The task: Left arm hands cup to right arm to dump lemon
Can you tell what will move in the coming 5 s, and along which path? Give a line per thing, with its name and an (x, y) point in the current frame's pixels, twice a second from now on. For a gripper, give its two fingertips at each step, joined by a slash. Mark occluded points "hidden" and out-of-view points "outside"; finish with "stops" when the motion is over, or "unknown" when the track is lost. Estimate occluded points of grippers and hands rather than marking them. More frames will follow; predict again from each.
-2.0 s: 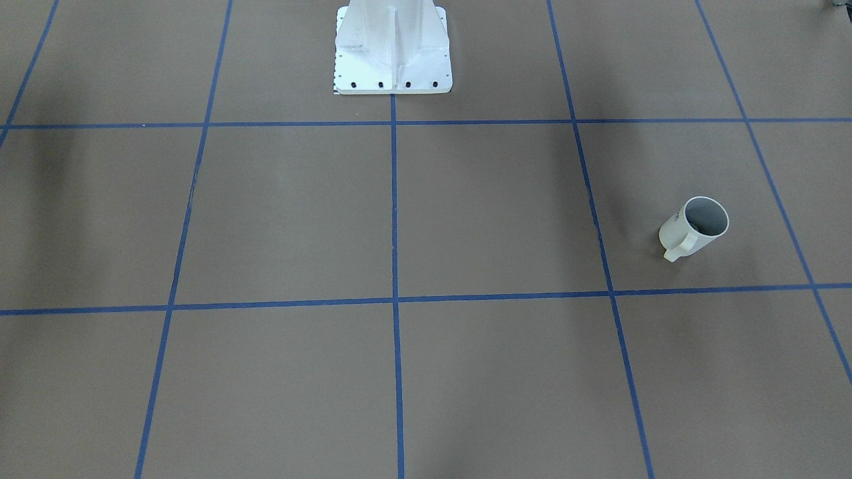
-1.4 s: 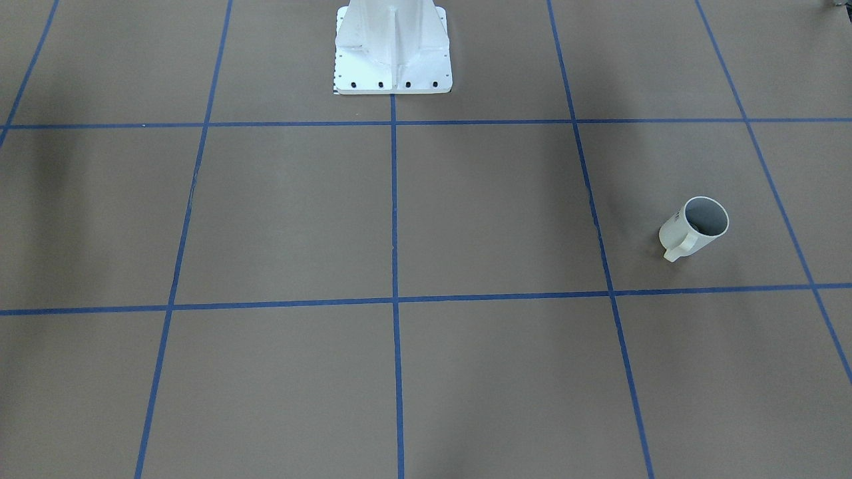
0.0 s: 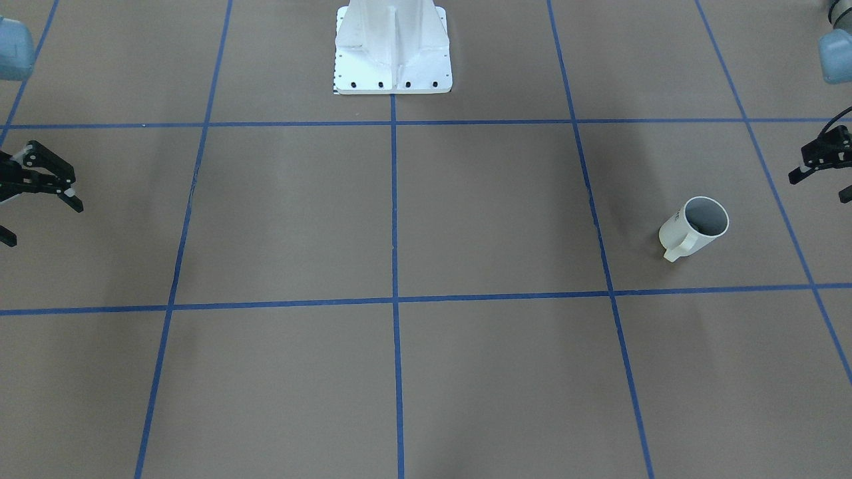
white mug: (694, 228) (694, 228) (690, 227) (685, 225) (679, 222) (619, 234) (558, 246) (498, 258) (459, 245) (420, 231) (394, 217)
lemon slices: hidden hidden hidden hidden hidden hidden hidden (503, 261) (464, 246) (424, 232) (398, 217)
robot's left gripper: (831, 203)/(785, 186) (780, 216)/(735, 209) (742, 224)/(702, 220) (713, 224)/(711, 224) (711, 220)/(709, 220) (686, 235)/(685, 235) (610, 252)/(609, 253) (523, 235)/(522, 236) (467, 226)/(465, 227) (440, 214)/(439, 215) (418, 192)/(416, 193)
robot's right gripper: (86, 212)/(25, 243) (102, 216)/(40, 247) (104, 217)/(42, 247) (104, 215)/(42, 246) (115, 216)/(51, 250) (170, 227)/(107, 266) (246, 238)/(190, 280) (315, 222)/(265, 260) (385, 196)/(338, 226) (397, 188)/(350, 215) (397, 188)/(350, 215)

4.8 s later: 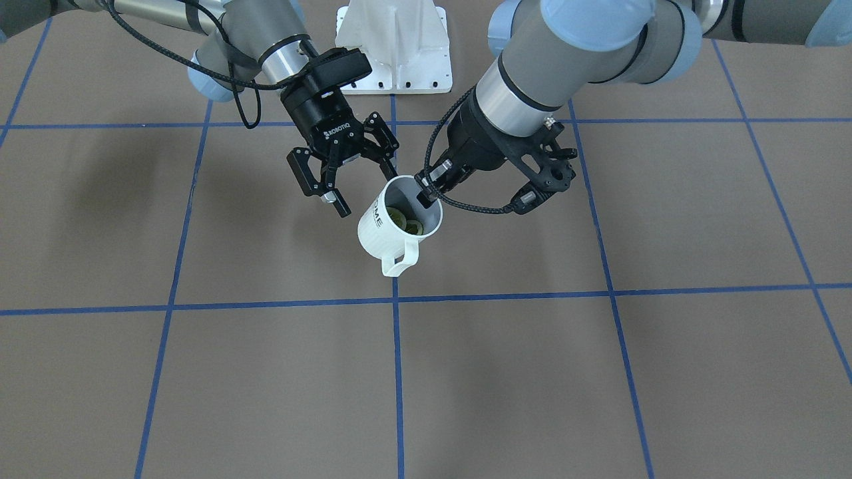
white mug: (398, 224) (390, 209) (381, 195) (377, 190) (374, 188) (367, 194) (336, 204) (266, 222) (187, 234) (73, 170) hidden
lemon slices: (402, 224) (393, 209) (384, 195) (379, 190) (375, 189) (367, 195) (336, 204) (268, 218) (193, 226) (83, 166) hidden
robot's left gripper: (425, 202)/(423, 203) (414, 183)/(412, 184) (407, 174)/(405, 175) (395, 166)/(394, 167) (394, 165)/(392, 166) (419, 158)/(383, 172) (510, 189)/(462, 205) (603, 225)/(556, 231) (703, 256)/(650, 248) (745, 261)/(685, 249) (744, 258)/(683, 247)
robot's right gripper: (397, 188)/(350, 215) (396, 189)/(348, 216) (394, 191)/(345, 217) (394, 191)/(346, 217) (393, 193)/(347, 217) (386, 198)/(342, 221) (368, 214)/(323, 236) (324, 236)/(272, 262) (232, 223)/(171, 251) (126, 170)/(60, 192) (45, 151)/outside

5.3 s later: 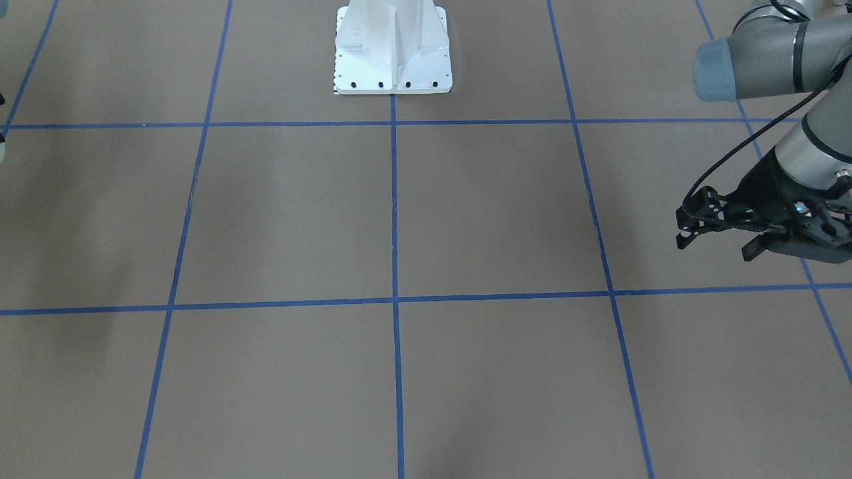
robot's left gripper: (743, 257)/(682, 245) (741, 256)/(679, 243) (740, 256)/(679, 243) (739, 256)/(678, 243) (739, 253)/(677, 240) (737, 237)/(674, 224) (735, 233)/(672, 220) stops

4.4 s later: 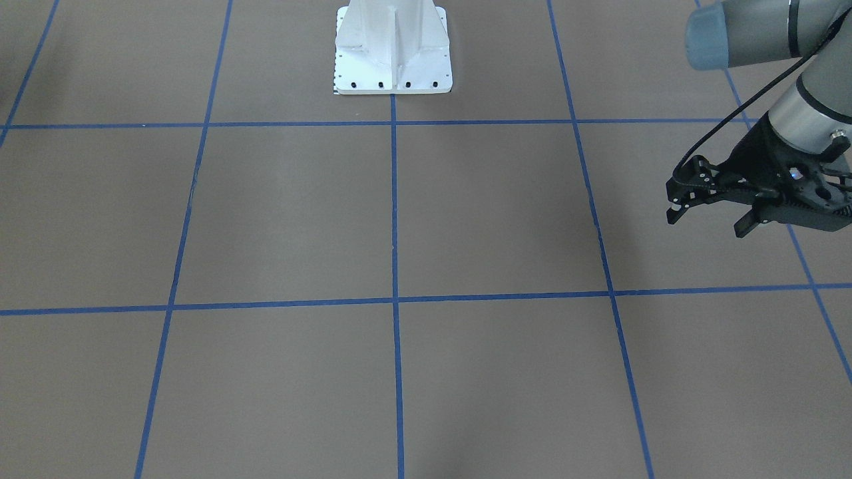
white mug: hidden hidden hidden hidden hidden hidden (72, 275) (164, 277) (292, 275) (360, 264) (380, 260)
robot's left gripper: (735, 234)/(672, 220) (732, 234)/(669, 221) (728, 234)/(666, 221) (726, 234)/(665, 221) (723, 234)/(663, 222) (719, 233)/(659, 221) (677, 228)/(619, 222) (598, 235)/(543, 244) (535, 259)/(484, 281) (485, 262)/(433, 283) (447, 244)/(396, 259)
robot's right gripper: outside outside outside outside outside outside (63, 249)/outside (208, 277)/(148, 308) (326, 282)/(271, 300) (388, 268)/(339, 283) (404, 268)/(355, 282)

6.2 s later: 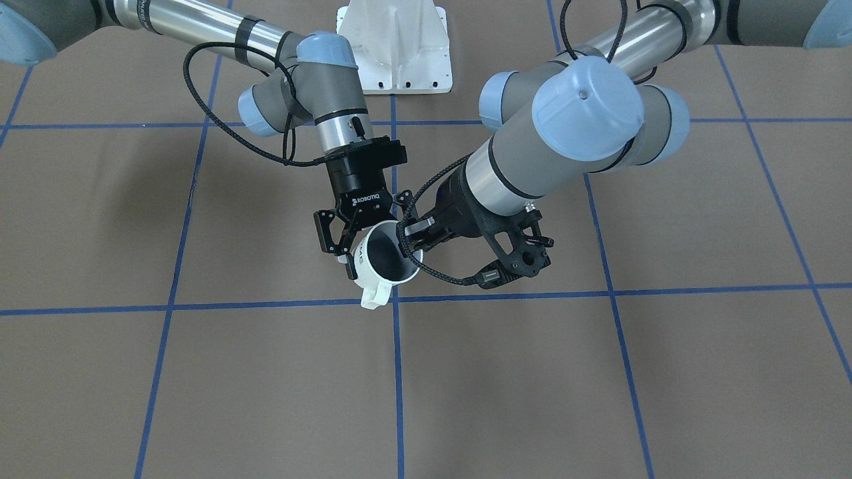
white mug: (386, 259) (386, 259) (386, 259) (386, 260) (386, 260) (385, 261) (382, 262) (385, 265) (405, 274) (425, 283) (449, 288)
robot's left gripper: (420, 246)/(402, 252) (422, 247)/(404, 252) (422, 247)/(404, 253) (423, 248)/(405, 253) (419, 246)/(403, 250) (412, 248)/(410, 249) (412, 248)/(410, 249) (412, 249)/(410, 250) (414, 252)/(412, 252) (445, 269)/(444, 269) (478, 278)/(476, 279)
robot's right gripper: (406, 265)/(357, 281) (402, 267)/(354, 282) (404, 266)/(356, 281) (405, 266)/(356, 282) (405, 267)/(356, 282) (403, 267)/(355, 282) (399, 260)/(346, 276) (388, 244)/(335, 261) (389, 217)/(337, 233) (370, 210)/(314, 226) (305, 254)/(242, 275)

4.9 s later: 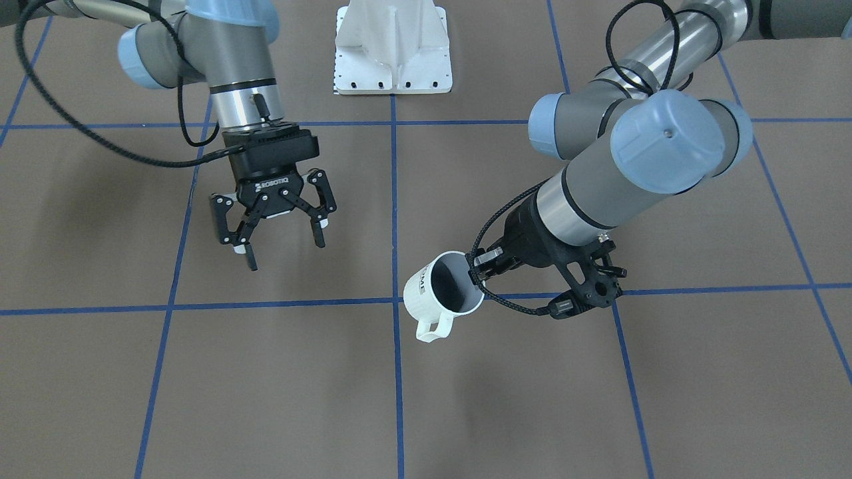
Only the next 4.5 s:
white mug: (442, 291) (483, 271) (554, 244) (634, 219) (654, 224) (674, 229) (692, 233) stops
robot's left gripper: (474, 278)/(472, 279) (503, 264)/(501, 264) (582, 233)/(580, 233) (673, 214)/(671, 214) (706, 222)/(705, 222) (722, 232)/(718, 231) (766, 235)/(721, 229) outside/(794, 220) outside outside
robot's right gripper: (320, 247)/(258, 268) (212, 277)/(138, 299) (112, 299)/(27, 319) (37, 310)/outside outside outside outside outside outside outside

